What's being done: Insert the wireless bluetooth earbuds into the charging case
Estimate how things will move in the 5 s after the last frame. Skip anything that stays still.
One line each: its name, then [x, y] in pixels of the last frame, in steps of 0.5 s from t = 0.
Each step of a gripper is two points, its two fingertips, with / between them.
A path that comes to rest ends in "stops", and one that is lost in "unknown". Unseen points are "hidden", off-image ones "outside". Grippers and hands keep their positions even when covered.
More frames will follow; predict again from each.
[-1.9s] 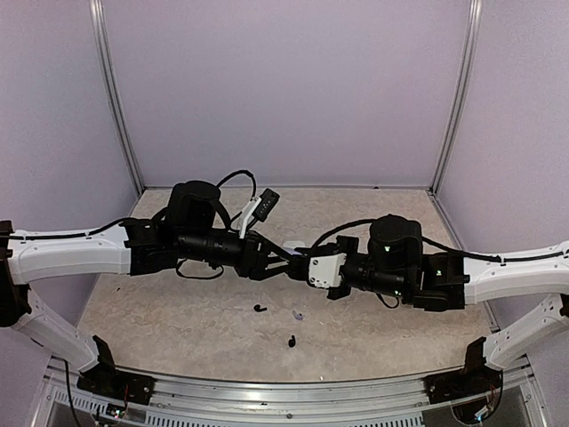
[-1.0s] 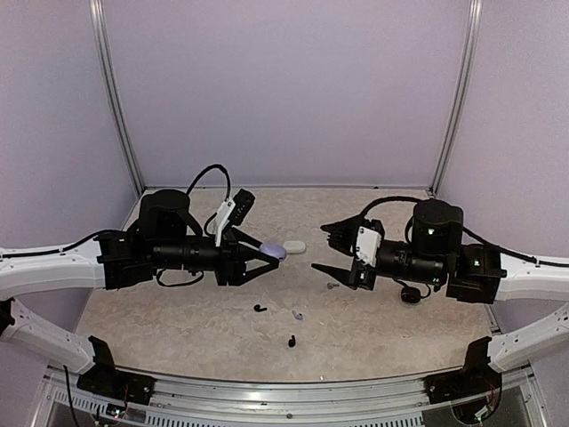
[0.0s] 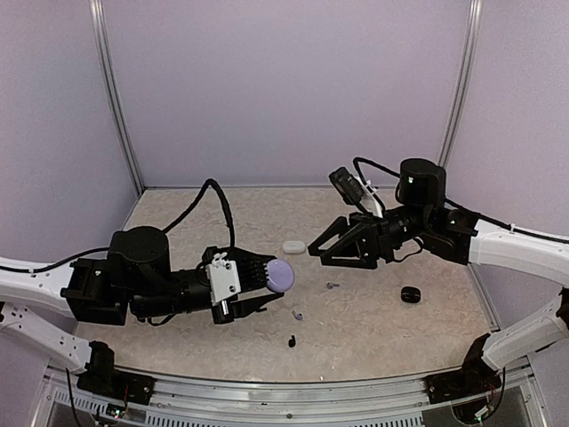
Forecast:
purple charging case: [279, 276] [287, 279] [291, 285] [293, 274] [299, 233] [289, 224] [284, 224] [284, 225] [287, 232] [290, 244] [278, 248]
robot's left gripper: [274, 261]/[281, 293] [283, 264]/[288, 296] [288, 270]/[292, 302] [286, 259]/[293, 303] [249, 224]/[266, 259] [282, 236]/[290, 257] [289, 232]/[294, 244] [291, 229]/[295, 237] [293, 241]/[296, 250] [297, 256]/[300, 266] [289, 255]/[292, 264]
robot's right gripper: [323, 259]/[311, 251] [306, 273]/[296, 267] [297, 284]/[289, 280] [295, 283]/[290, 281] [308, 226]/[304, 221] [295, 227]/[291, 219] [291, 227]/[288, 219] [290, 227]/[287, 219] [292, 237]/[287, 219] [289, 224]/[287, 208] [299, 216]/[298, 200]

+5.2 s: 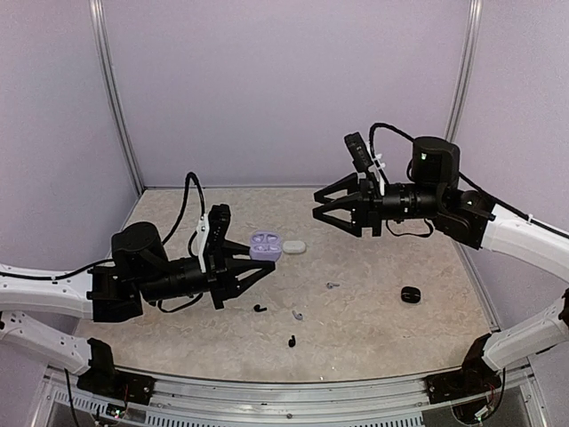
purple charging case: [266, 246] [249, 249] [243, 253] stops
purple earbud: [333, 286] [333, 286] hidden [333, 286] hidden [336, 281] [336, 282] hidden [332, 298] [331, 297] hidden
robot's left gripper: [270, 256]/[273, 264] [254, 259]/[257, 266] [248, 261]/[251, 268] stops
robot's right gripper: [315, 212]/[316, 197] [318, 277]/[323, 268] [308, 296]/[313, 288] [324, 285]/[331, 276] [329, 287]/[336, 278] [333, 273]/[339, 267] [332, 277]/[338, 272] [325, 292]/[329, 287] [322, 293]/[327, 285] [326, 301]/[330, 292] [328, 302]/[332, 295]

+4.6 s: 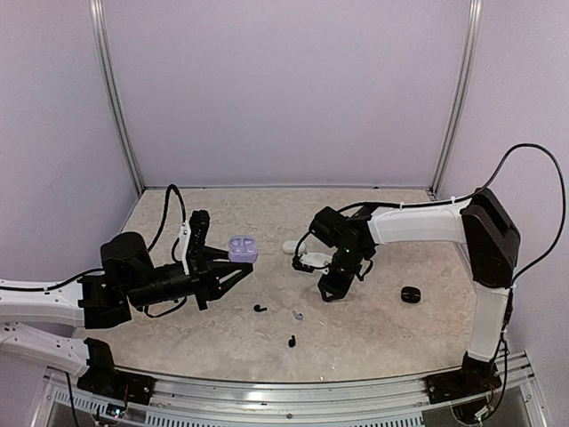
purple charging case: [243, 250] [240, 250] [237, 250] [237, 249] [242, 247] [243, 242] [242, 237] [240, 234] [238, 232] [236, 229] [235, 227]
purple earbud: [331, 297] hidden hidden hidden [280, 208] [266, 219] [252, 229] [248, 230] [247, 226] stops
robot's left gripper: [247, 259]/[250, 266] [247, 259]/[250, 266] [246, 258]/[250, 265] [237, 256]/[241, 264] [248, 255]/[252, 265] [249, 240]/[254, 251] [251, 243]/[256, 254] [248, 238]/[254, 249] [248, 236]/[253, 247] [246, 234]/[252, 245] [244, 232]/[249, 242]
robot's right gripper: [326, 300]/[330, 292] [329, 302]/[332, 296] [329, 298]/[331, 294] [310, 220]/[312, 215] [284, 208]/[284, 201] [263, 231]/[262, 222] [251, 232]/[251, 223] [246, 237]/[247, 228] [245, 231]/[246, 223] stops

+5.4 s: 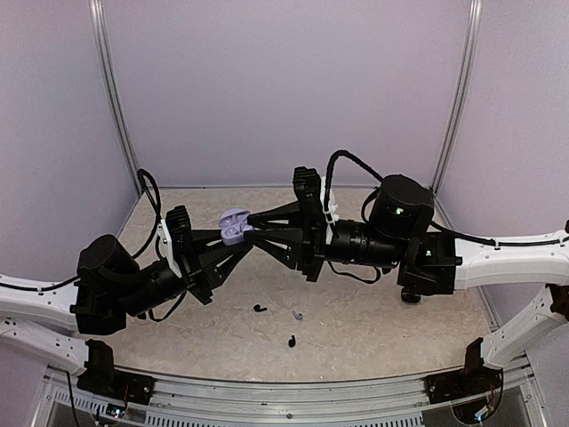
purple charging case: [236, 227] [236, 227] [236, 227] [239, 229] [243, 231] [245, 232] [231, 228] [216, 228] stops
purple earbud: [244, 228] [244, 228] [244, 227] [247, 229] [250, 232] [251, 234] [237, 229] [222, 227] stops
robot's left gripper: [244, 232]/[250, 243] [245, 233]/[250, 244] [245, 232]/[250, 243] [247, 232]/[252, 242] [251, 237]/[256, 247] [253, 240]/[257, 250] [235, 233]/[240, 242] [221, 234]/[226, 241] stops
robot's right gripper: [246, 233]/[250, 219] [252, 230]/[258, 212] [254, 228]/[258, 214] [256, 228]/[260, 213] [251, 226]/[253, 218] [250, 230]/[251, 224] [259, 215]/[269, 188] [300, 279]/[308, 262] [308, 320]/[314, 309] [302, 322]/[308, 312] [297, 323]/[300, 315]

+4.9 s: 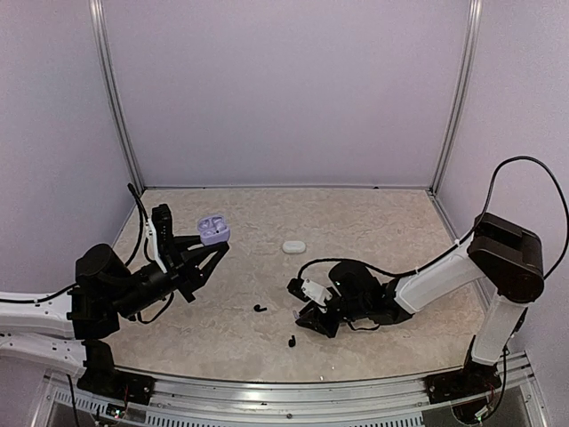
purple earbud: [298, 315] hidden [297, 317] [297, 317] [297, 317] hidden hidden [295, 319] [296, 320] [303, 324] [321, 337]
robot's right gripper: [298, 322]/[302, 314] [281, 323]/[284, 315] [291, 300]/[296, 282] [308, 308]/[311, 285] [309, 319]/[309, 297] [296, 321]/[295, 301] [286, 321]/[285, 306] [281, 318]/[285, 305] [285, 320]/[290, 310] [289, 321]/[291, 317] [321, 341]/[322, 336]

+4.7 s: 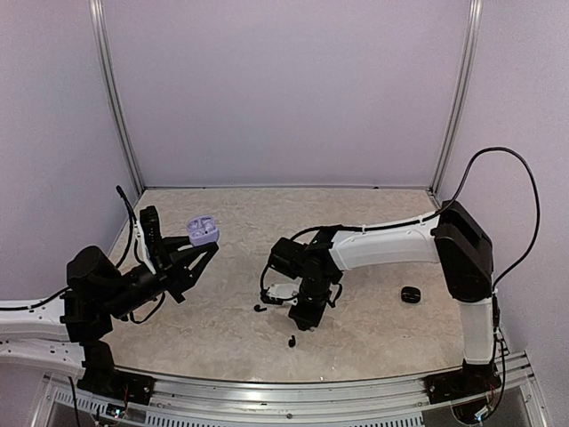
purple charging case: [203, 231] [207, 234] [207, 234] [207, 234] [207, 234] [207, 234] [208, 234] [211, 236] [217, 239] [227, 239] [235, 238]
purple earbud: [209, 230] [213, 232] [213, 232] [213, 232] [213, 232] [213, 232] [214, 232] [217, 235] [223, 238] [235, 240] [243, 240]
purple earbud: [311, 328] [330, 344] [330, 346] hidden [329, 350] [329, 350] [331, 349] hidden hidden [271, 207] [248, 219]
robot's left gripper: [210, 237]/[215, 244] [214, 240]/[219, 246] [214, 240]/[219, 247] [215, 241]/[219, 247] [215, 241]/[219, 247] [215, 241]/[219, 247] [215, 240]/[219, 247] [218, 243]/[222, 250] [222, 246]/[227, 254] [235, 242]/[240, 252] [241, 241]/[246, 250]
robot's right gripper: [304, 329]/[305, 325] [321, 344]/[324, 337] [324, 346]/[328, 337] [324, 349]/[328, 341] [321, 352]/[324, 345] [320, 351]/[323, 344] [321, 349]/[323, 344] [302, 313]/[304, 308] [280, 223]/[283, 216] [268, 211]/[269, 202] [240, 236]/[241, 226]

